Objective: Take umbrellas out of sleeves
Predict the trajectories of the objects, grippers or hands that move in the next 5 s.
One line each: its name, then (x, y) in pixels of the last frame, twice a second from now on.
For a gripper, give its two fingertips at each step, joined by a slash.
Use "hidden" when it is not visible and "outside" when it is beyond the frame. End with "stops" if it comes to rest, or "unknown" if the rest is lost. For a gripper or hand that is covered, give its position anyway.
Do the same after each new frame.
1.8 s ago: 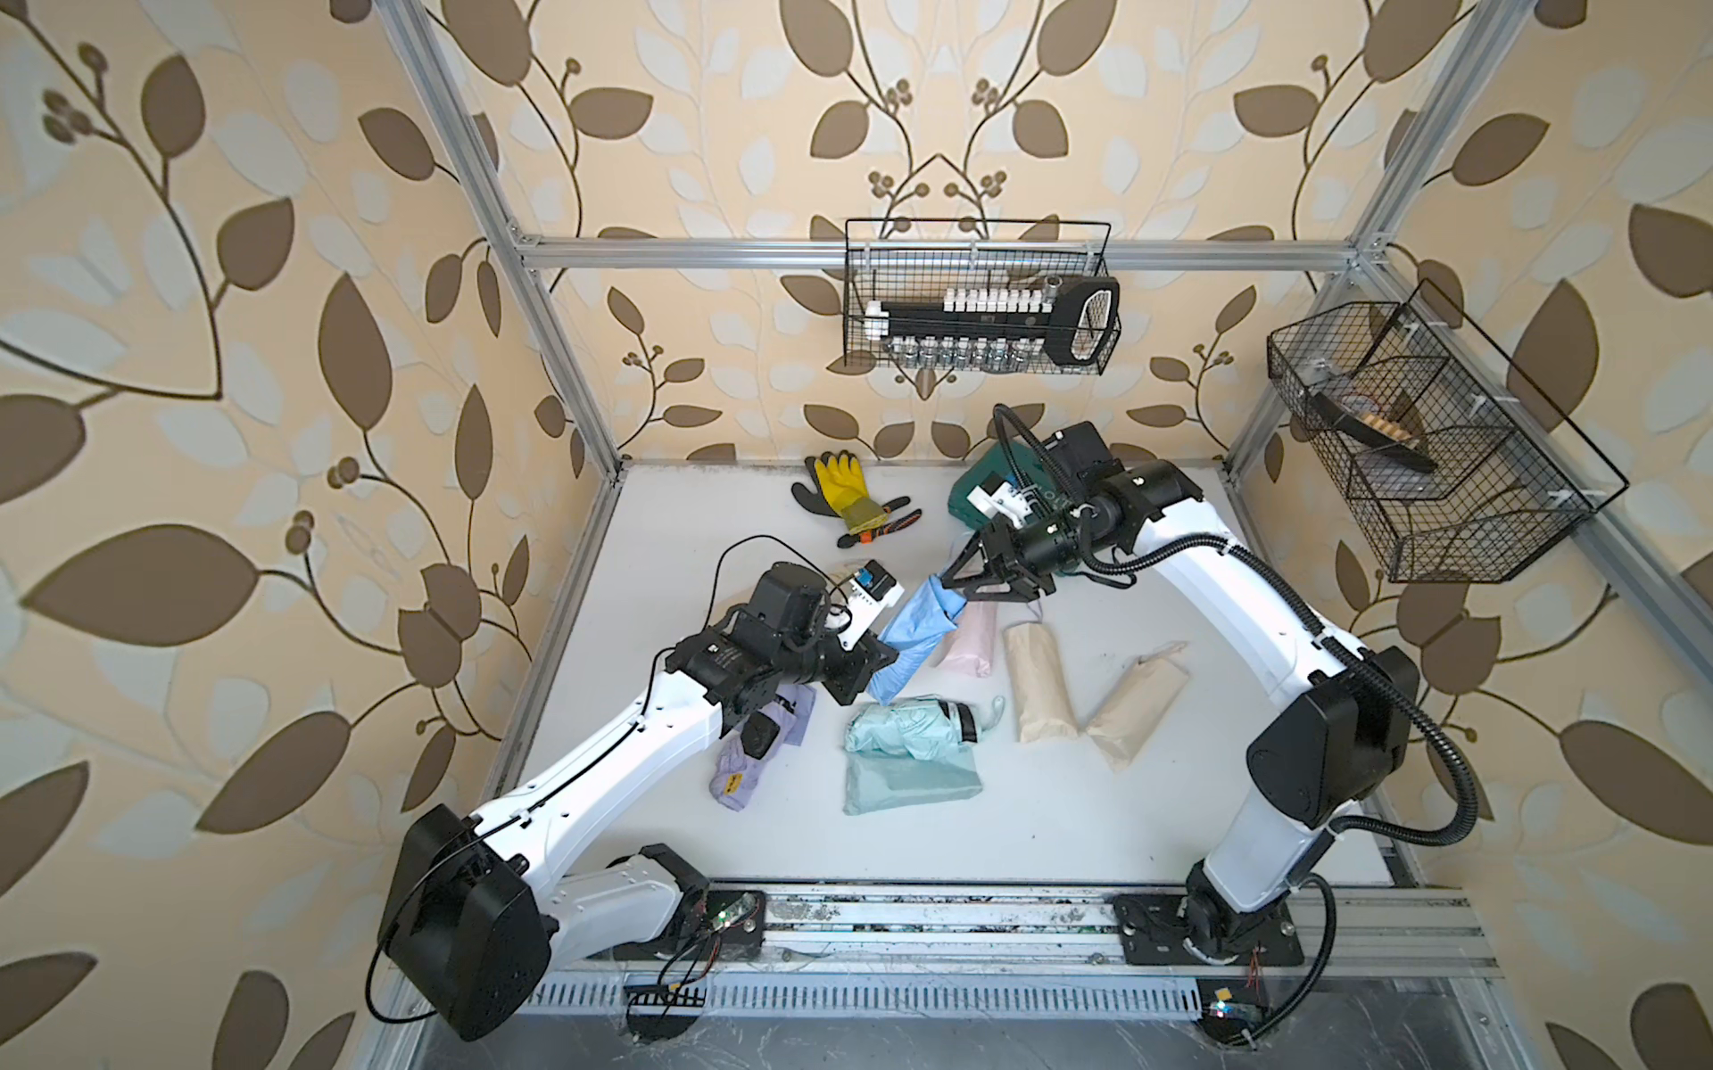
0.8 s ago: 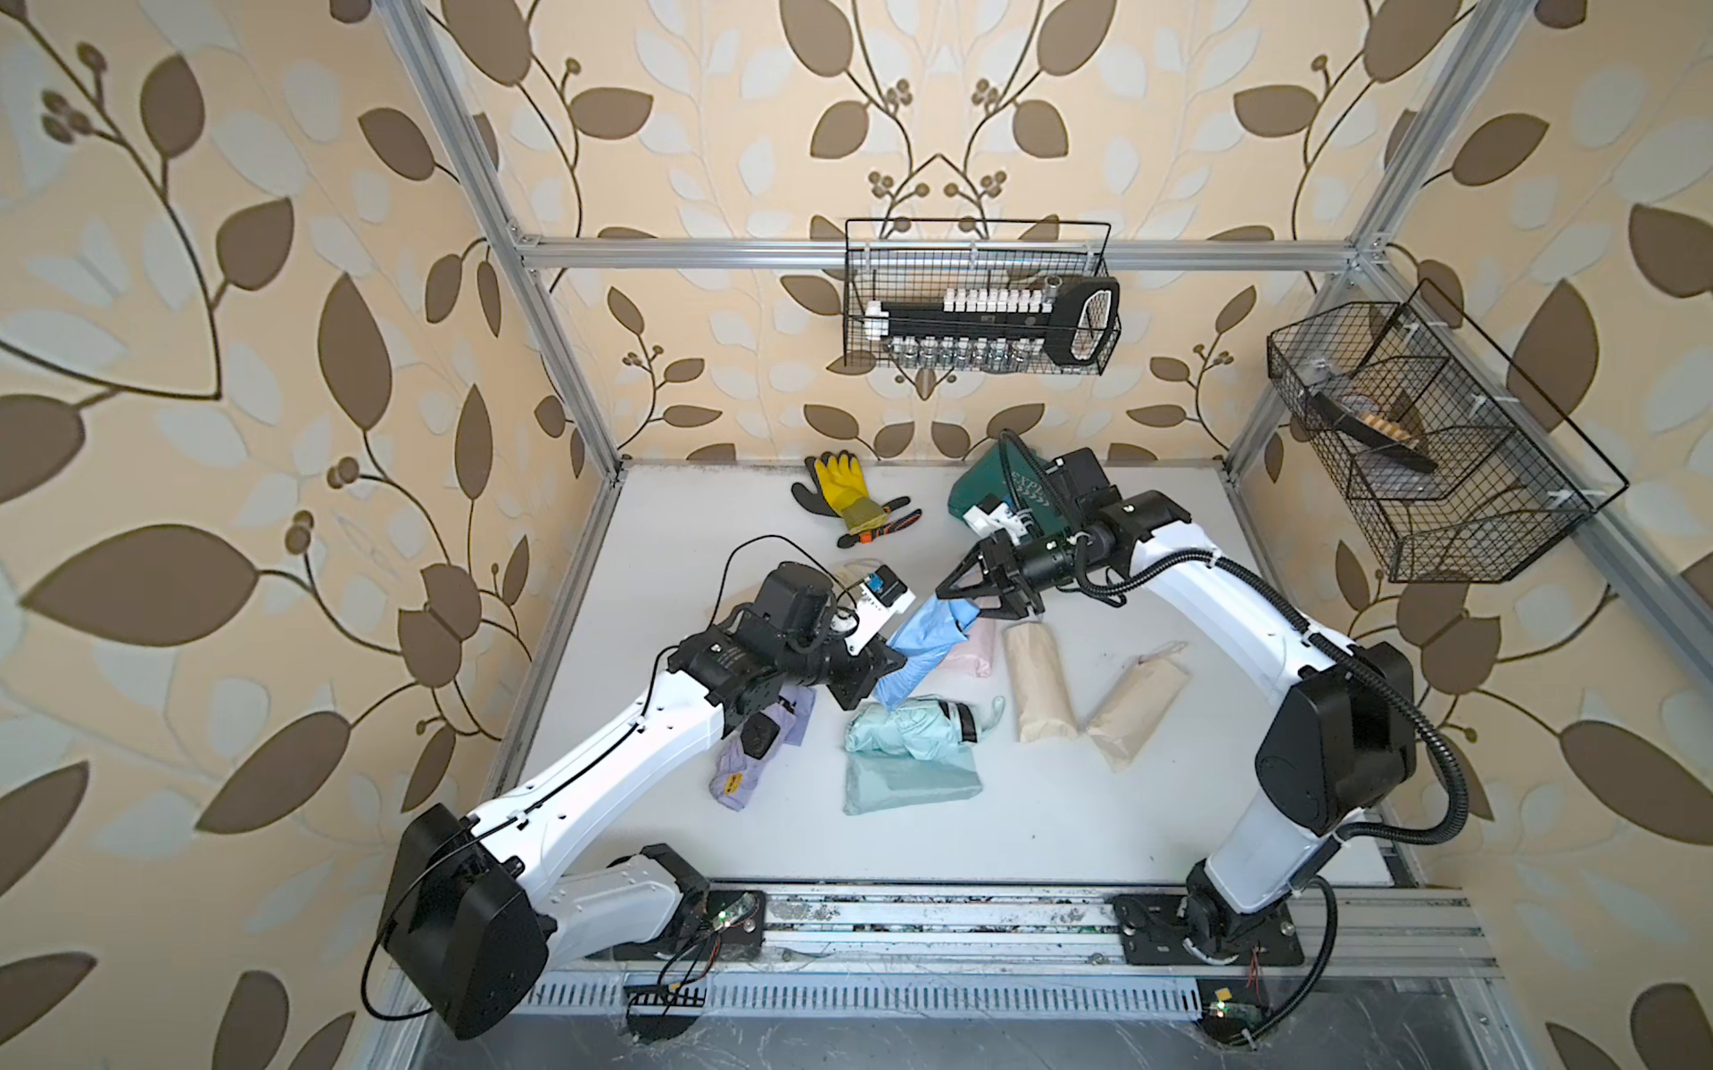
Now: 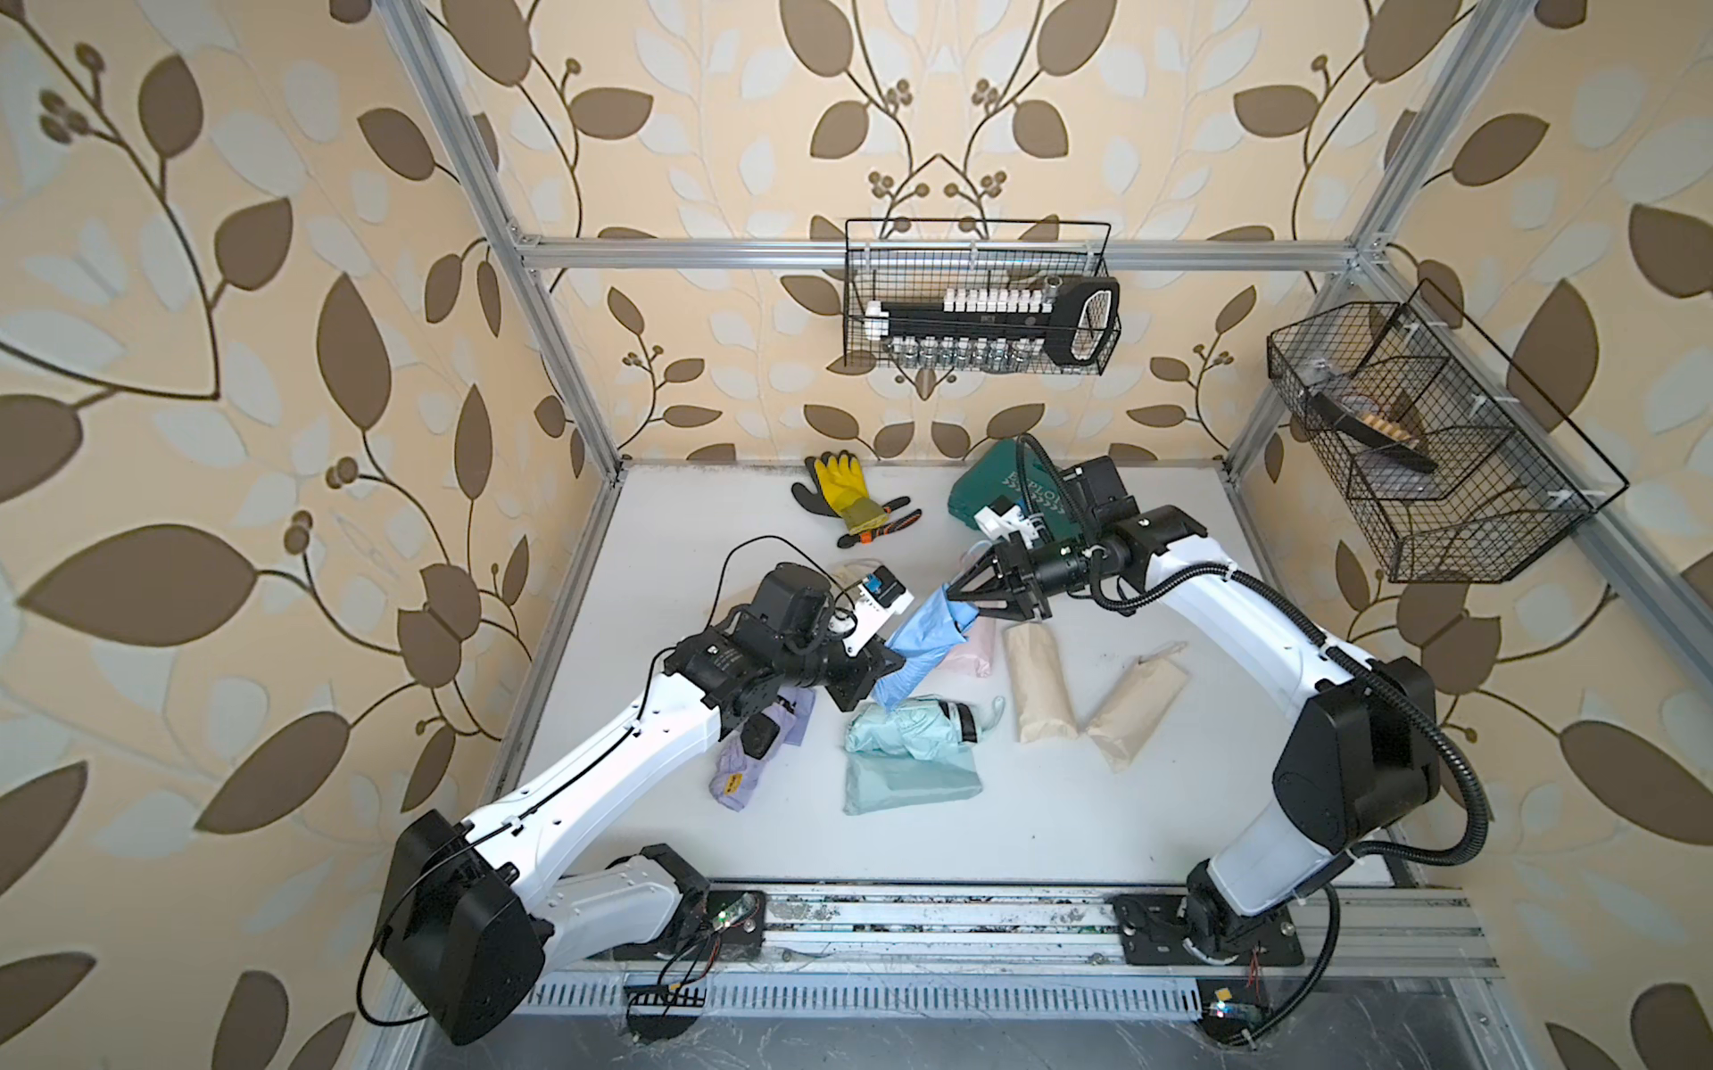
blue umbrella: (926, 645) (921, 655) (929, 645) (936, 635) (952, 609) (957, 584) (949, 589) (944, 591) (939, 594) (939, 602) (937, 615)
blue sleeve: (923, 647) (918, 658) (926, 648) (934, 638) (947, 612) (954, 587) (947, 592) (942, 594) (937, 597) (937, 605) (931, 618)
robot's left gripper: (895, 655)/(900, 660) (892, 663)/(897, 668) (889, 667)/(893, 672) (864, 615)/(914, 662) (840, 606)/(880, 575) (869, 620)/(879, 577) (877, 599)/(881, 563) (878, 602)/(881, 585) (878, 600)/(878, 598) (872, 608)/(873, 607) (868, 619)/(868, 618)
robot's right gripper: (949, 595)/(957, 607) (949, 615)/(958, 626) (941, 624)/(948, 631) (951, 613)/(957, 621) (995, 581)/(1000, 591) (999, 559)/(1002, 569) (989, 567)/(992, 577) (981, 567)/(984, 577) (982, 568)/(986, 578) (985, 579)/(988, 589) (984, 594)/(988, 603)

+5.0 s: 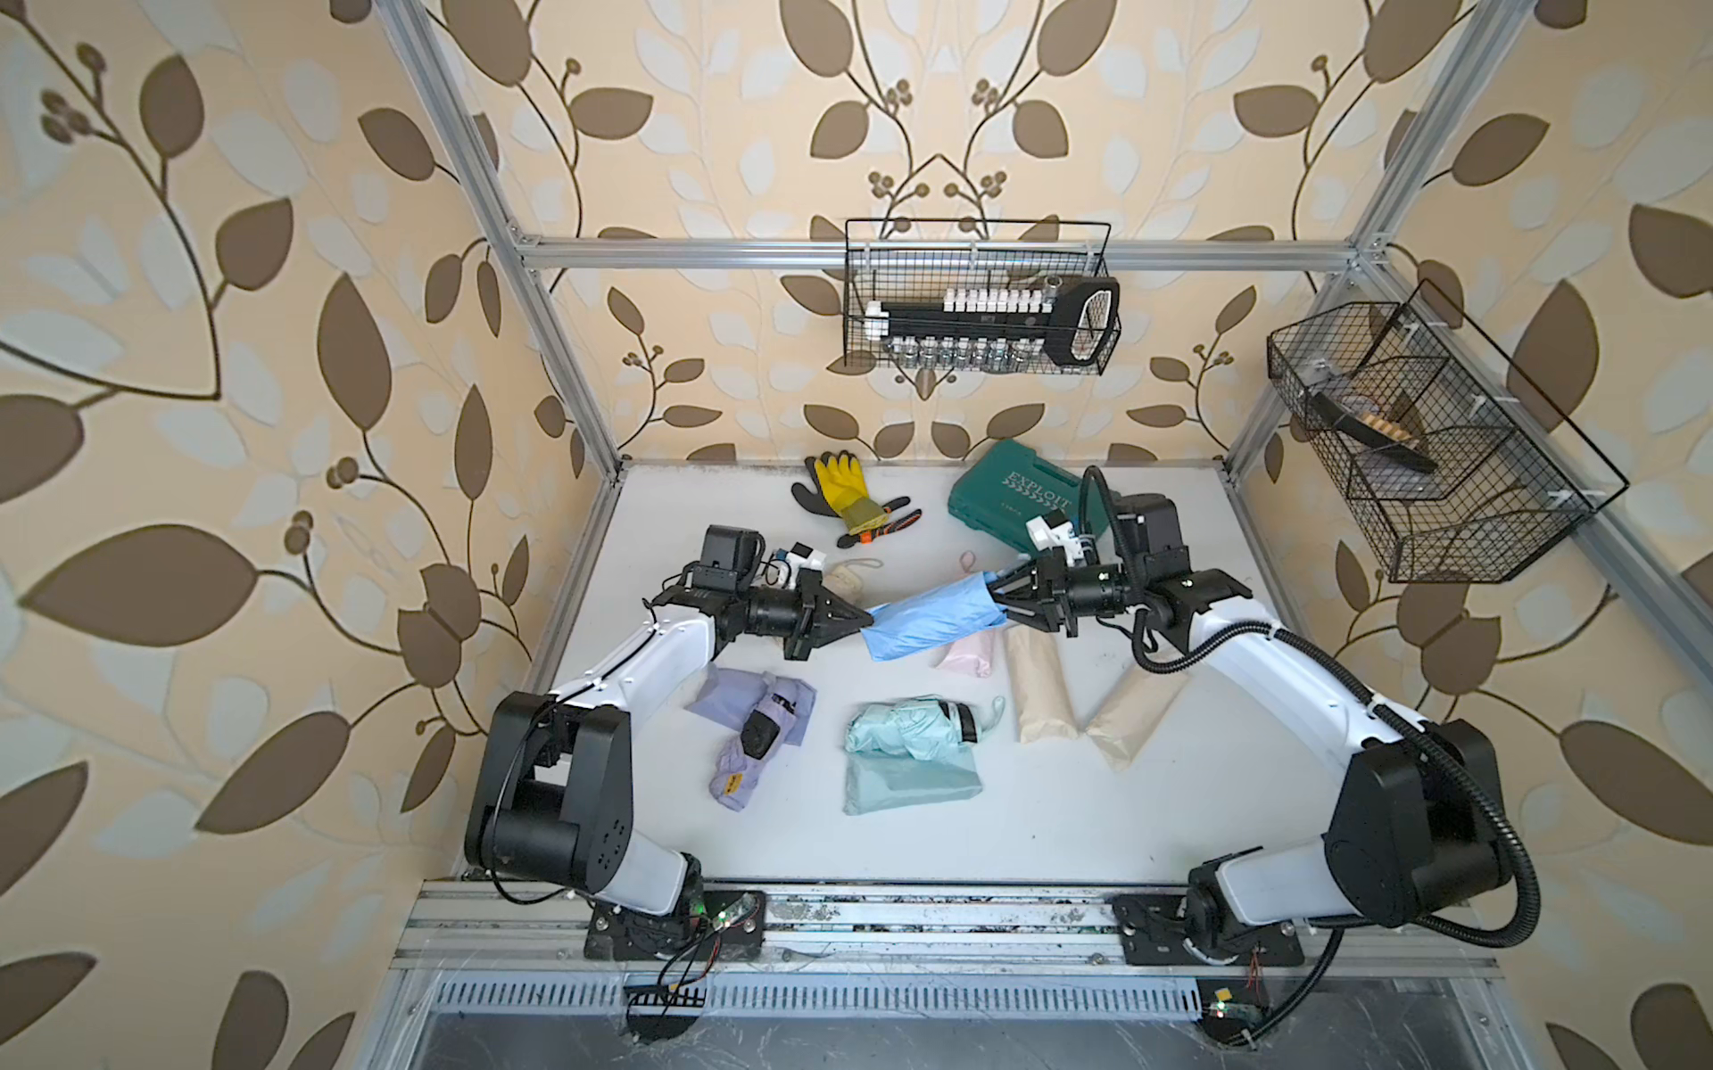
blue umbrella: (937, 615) (897, 639) (881, 653) (865, 661) (846, 666) (848, 666) stops
blue sleeve: (931, 618) (891, 642) (875, 655) (859, 663) stops
robot's left gripper: (868, 619)/(868, 618) (836, 630)/(837, 629) (826, 641)/(826, 640) (801, 655)/(802, 654) (782, 658)/(782, 656) (785, 661)/(786, 660) (790, 667)/(790, 666) stops
robot's right gripper: (984, 594)/(988, 603) (952, 625)/(960, 641) (942, 617)/(949, 630) (903, 625)/(929, 643) (889, 632)/(925, 652) (891, 642)/(933, 669) (884, 643)/(916, 679) (898, 622)/(927, 660) (899, 608)/(928, 645) (898, 623)/(924, 655) (892, 632)/(908, 655)

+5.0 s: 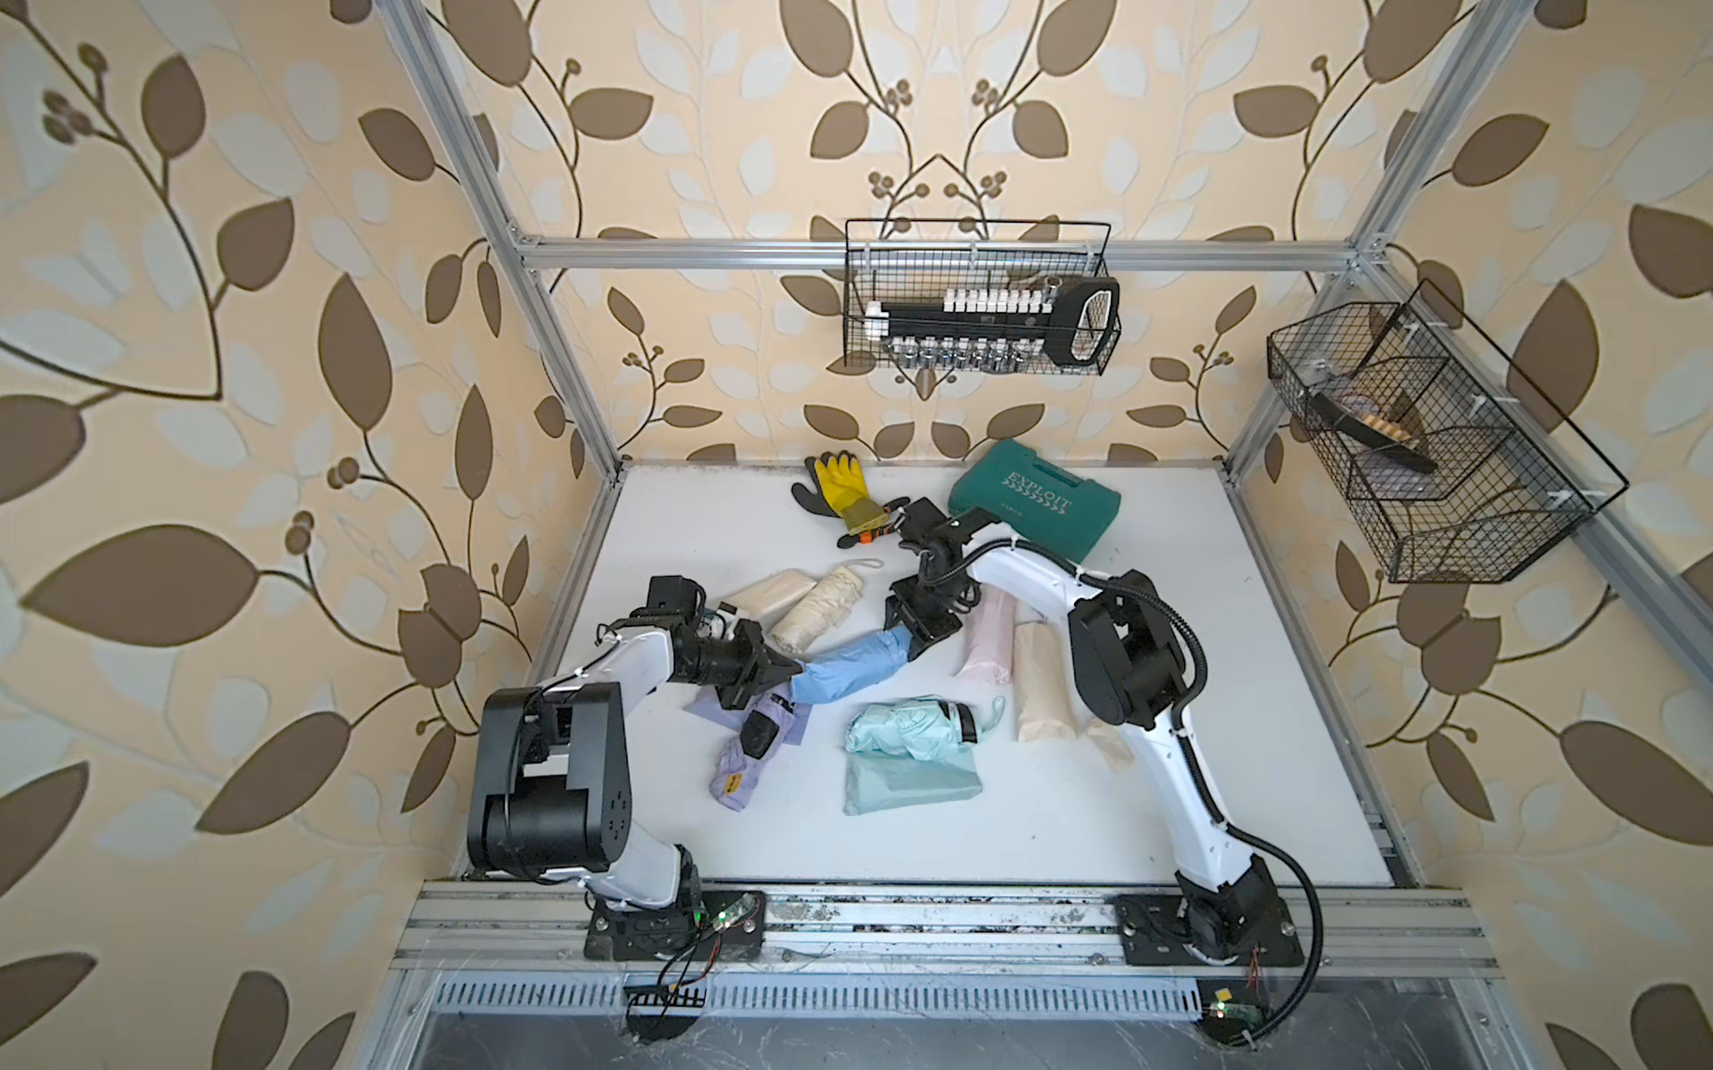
blue umbrella: (859, 661) (876, 647) (924, 610) stops
robot's left gripper: (799, 670)/(800, 669) (799, 671)/(800, 670) (801, 679)/(802, 678) (802, 680)/(803, 679) (778, 679)/(801, 644) (748, 662)/(797, 623) (917, 656)/(976, 652) (944, 652)/(998, 659) (952, 650)/(1002, 667) (959, 645)/(1000, 666) (966, 650)/(991, 664)
robot's right gripper: (892, 632)/(908, 655) (906, 617)/(922, 640) (963, 572)/(979, 594) (988, 534)/(998, 548) (1004, 496)/(1052, 534) (1082, 541)/(1131, 575) (1096, 604)/(1152, 637) (1098, 622)/(1152, 657) (1090, 619)/(1141, 656) (1083, 629)/(1130, 668) (1083, 625)/(1129, 664)

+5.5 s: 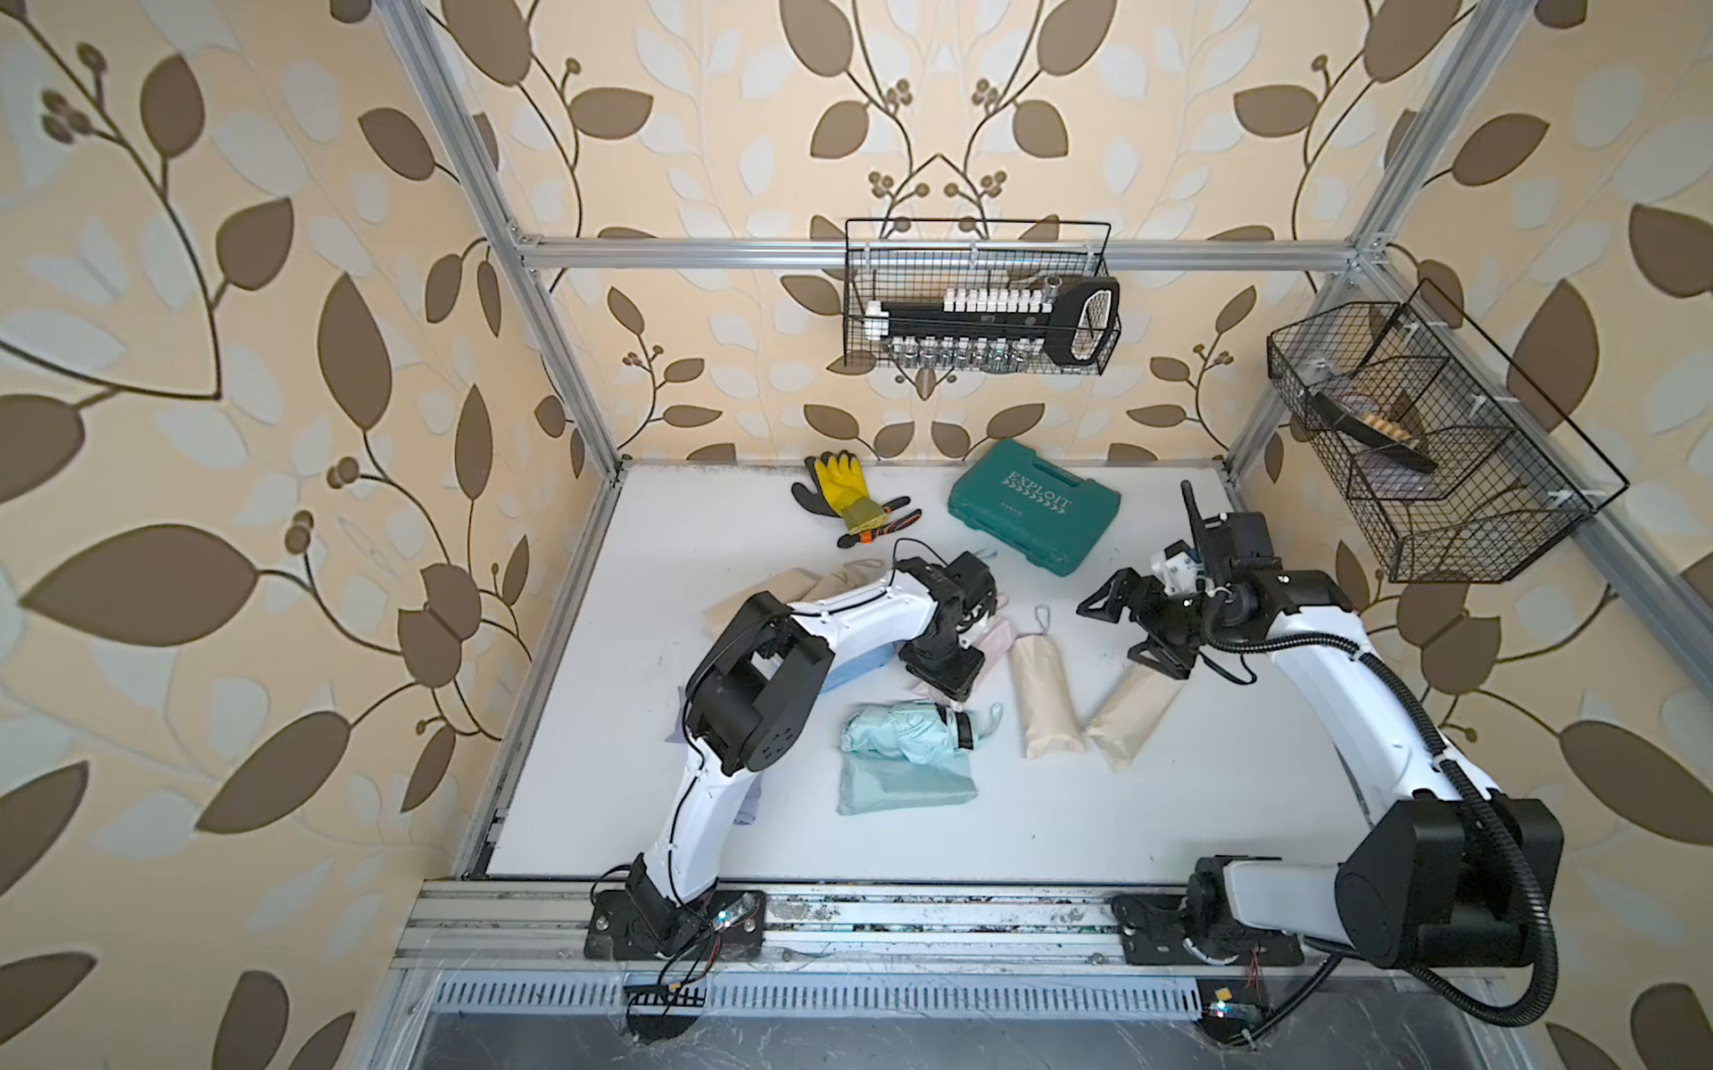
pink umbrella: (969, 653) (958, 631) (969, 655) (978, 666) (982, 667) (980, 671) (977, 674) (973, 678) (971, 678) (983, 656) (1008, 641)
pink sleeve: (966, 655) (956, 634) (966, 658) (975, 669) (979, 670) (977, 674) (974, 677) (971, 681) (968, 680) (978, 658) (1003, 644)
robot's left gripper: (939, 681)/(963, 695) (921, 663)/(944, 679) (924, 679)/(938, 704) (934, 684)/(943, 713) (939, 680)/(947, 709) (937, 685)/(944, 714) (936, 684)/(944, 714) (927, 694)/(935, 724) (922, 695)/(931, 724) (919, 634)/(955, 687) (891, 613)/(931, 606)
robot's right gripper: (1080, 610)/(1126, 652) (1059, 599)/(1083, 634) (1054, 589)/(1067, 613) (1034, 608)/(1044, 627) (1026, 629)/(1035, 646) (1017, 645)/(1026, 658) (1015, 644)/(1023, 656) (1004, 653)/(1012, 664) (1001, 654)/(1007, 663) (1028, 631)/(1034, 641) (1057, 622)/(1063, 632)

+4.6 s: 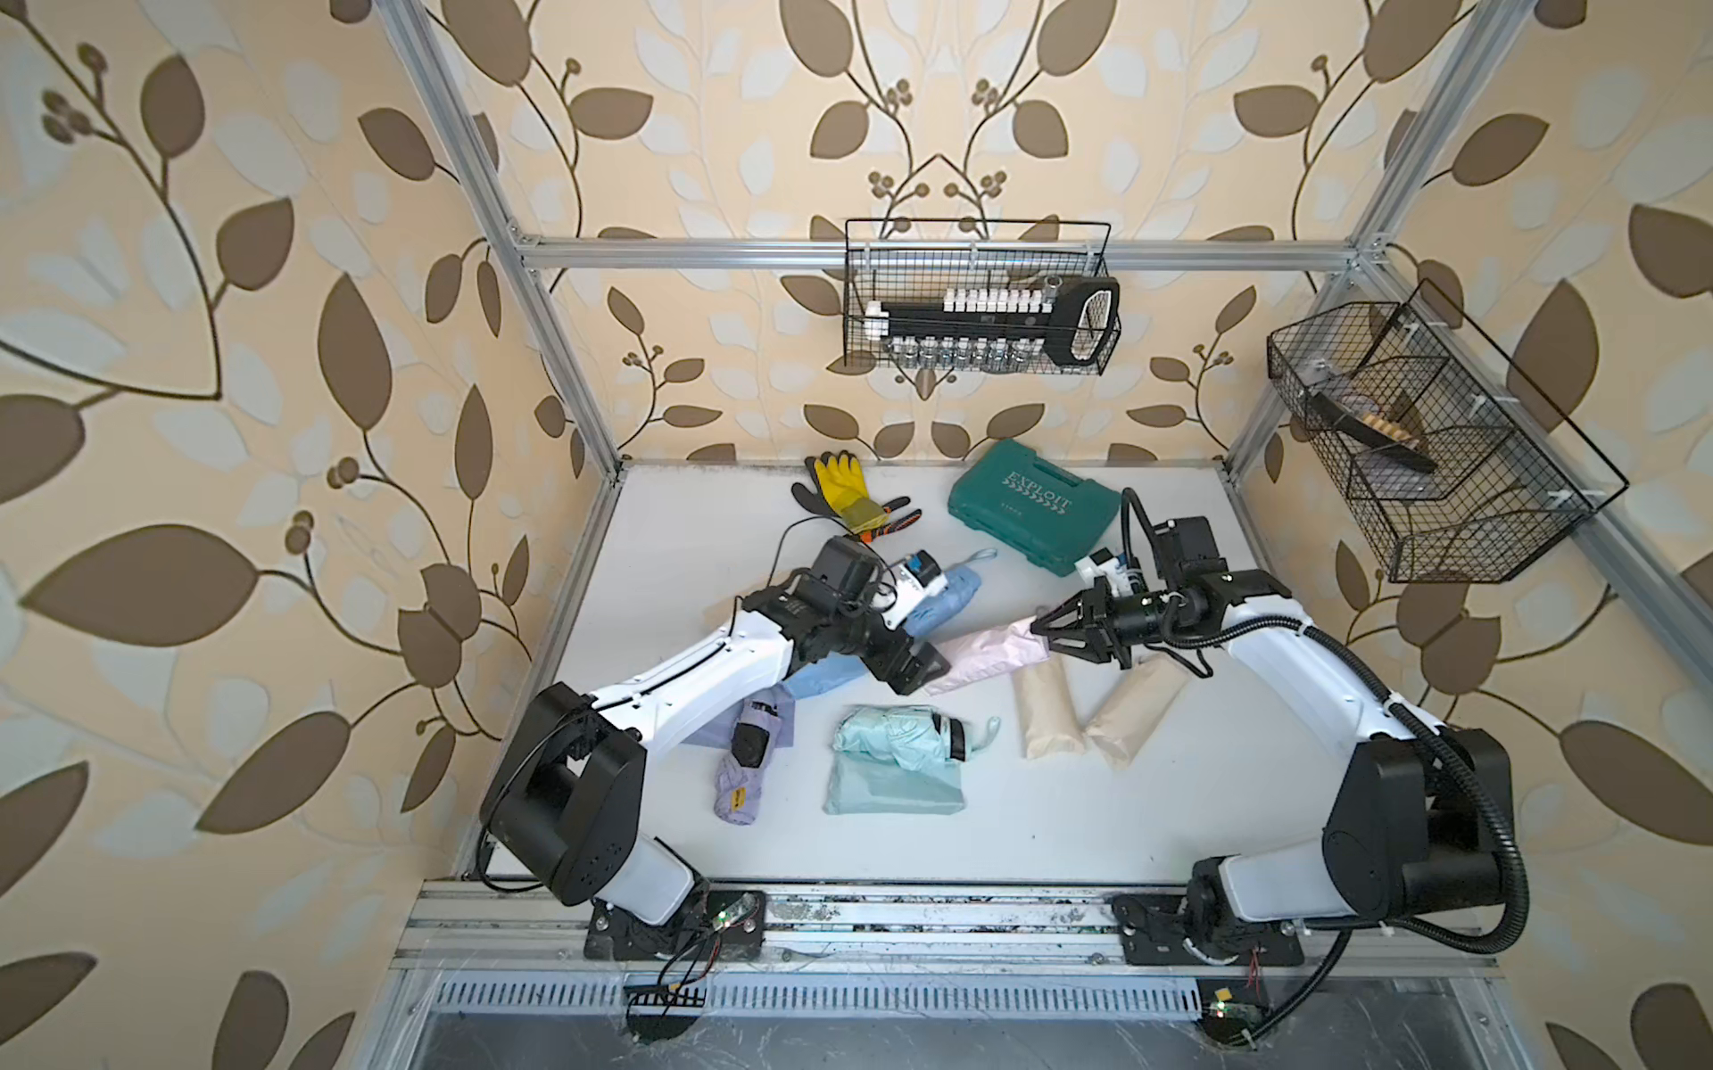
pink umbrella: (985, 653) (1012, 639) (1009, 607) (999, 593) (991, 602) (982, 613) (983, 625) (992, 632) (1023, 635) (1047, 626) (1034, 605)
pink sleeve: (980, 655) (1006, 642) (1004, 610) (993, 595) (986, 602) (977, 613) (968, 627) (959, 635) (940, 644) (921, 656) (949, 665)
robot's left gripper: (904, 623)/(945, 666) (899, 612)/(936, 598) (920, 617)/(944, 582) (930, 618)/(946, 586) (938, 603)/(940, 598) (931, 598)/(932, 598) (916, 606)/(916, 605) (899, 615)/(900, 614) (882, 630)/(883, 629) (865, 632)/(865, 630) (910, 635)/(911, 634)
robot's right gripper: (1033, 630)/(1039, 639) (1059, 618)/(1064, 628) (1062, 589)/(1065, 599) (1058, 575)/(1060, 585) (1042, 585)/(1045, 595) (1032, 594)/(1036, 606) (1031, 613)/(1035, 622) (1044, 620)/(1049, 629) (1082, 626)/(1087, 635) (1099, 611)/(1104, 621) (1086, 592)/(1089, 602)

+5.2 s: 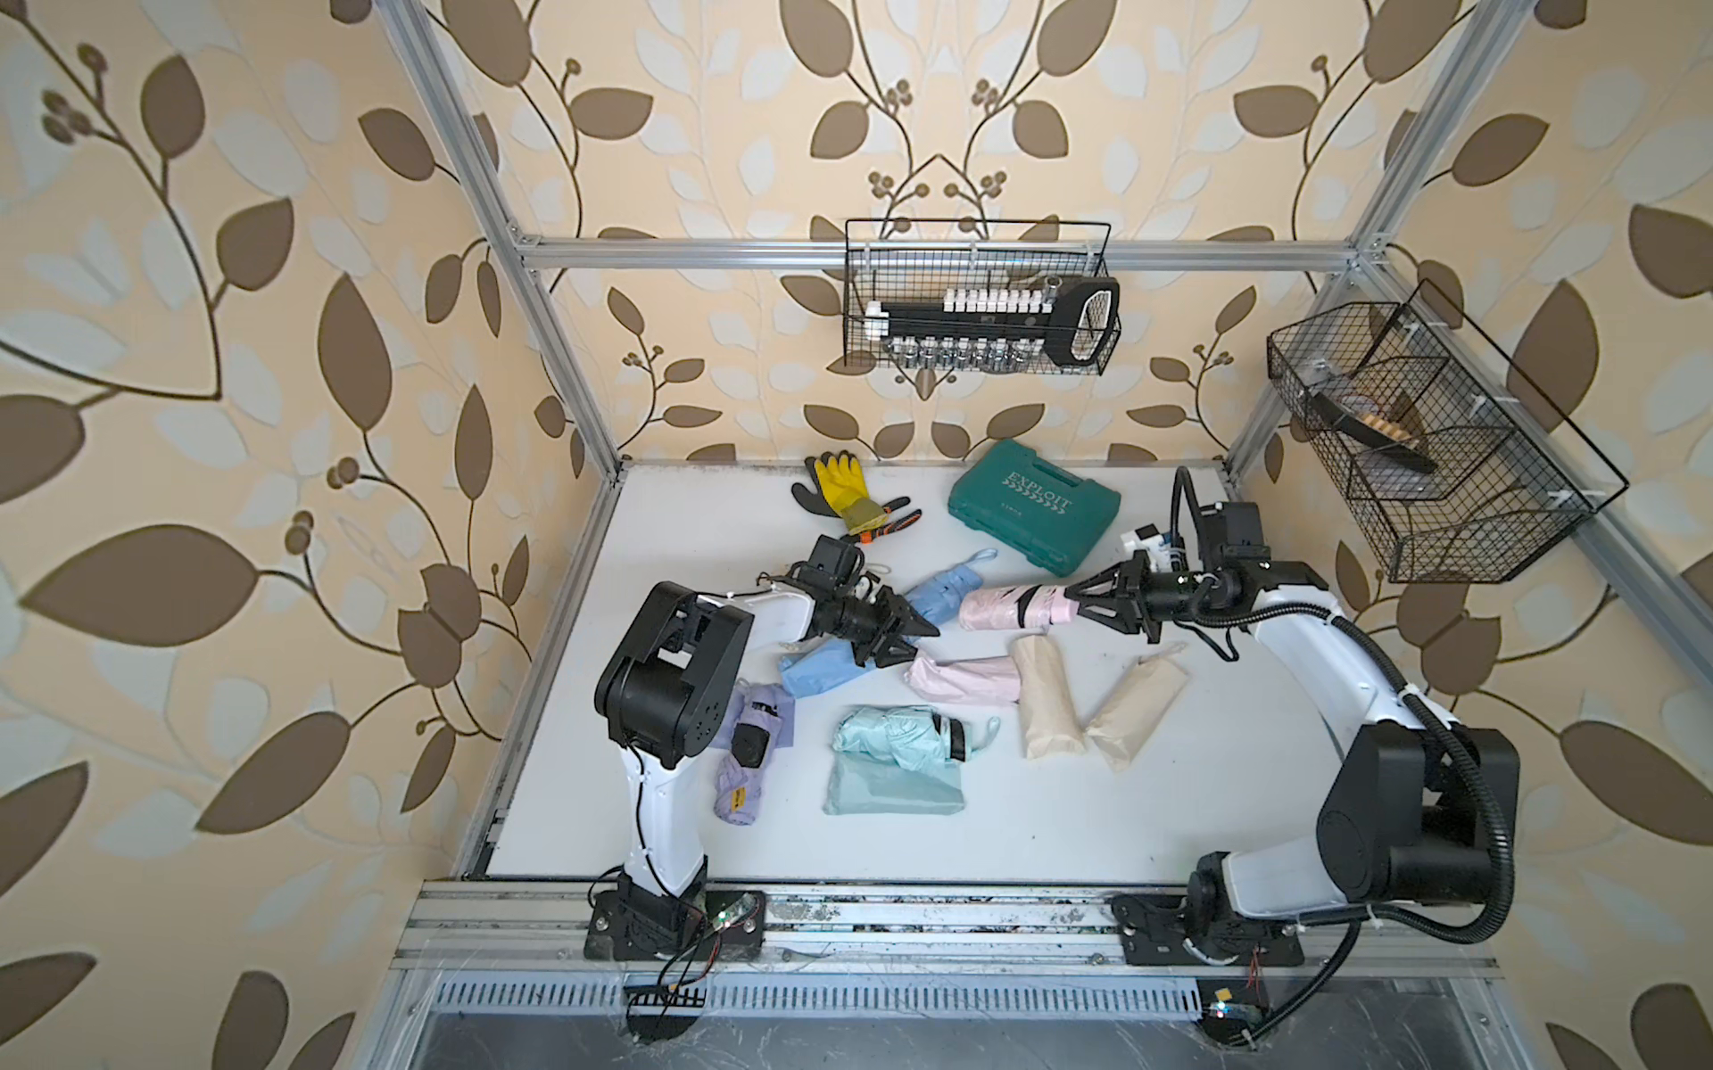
pink umbrella: (1020, 607) (985, 626) (974, 636) (964, 646) (953, 655) stops
robot's left gripper: (921, 651)/(935, 631) (875, 633)/(912, 592) (854, 620)/(893, 582) (855, 617)/(892, 577) (859, 618)/(894, 577) (863, 629)/(903, 591) (959, 693)/(1017, 682) (1008, 712)/(1075, 719) (1013, 721)/(1078, 744) (1026, 719)/(1059, 736) (1008, 729)/(1029, 747)
robot's right gripper: (1068, 593)/(1072, 603) (1031, 608)/(1036, 617) (1001, 628)/(1006, 637) (995, 631)/(1013, 654) (1006, 601)/(1034, 625) (1048, 639)/(1089, 659) (1105, 642)/(1147, 672) (1140, 611)/(1182, 647) (1128, 611)/(1168, 646) stops

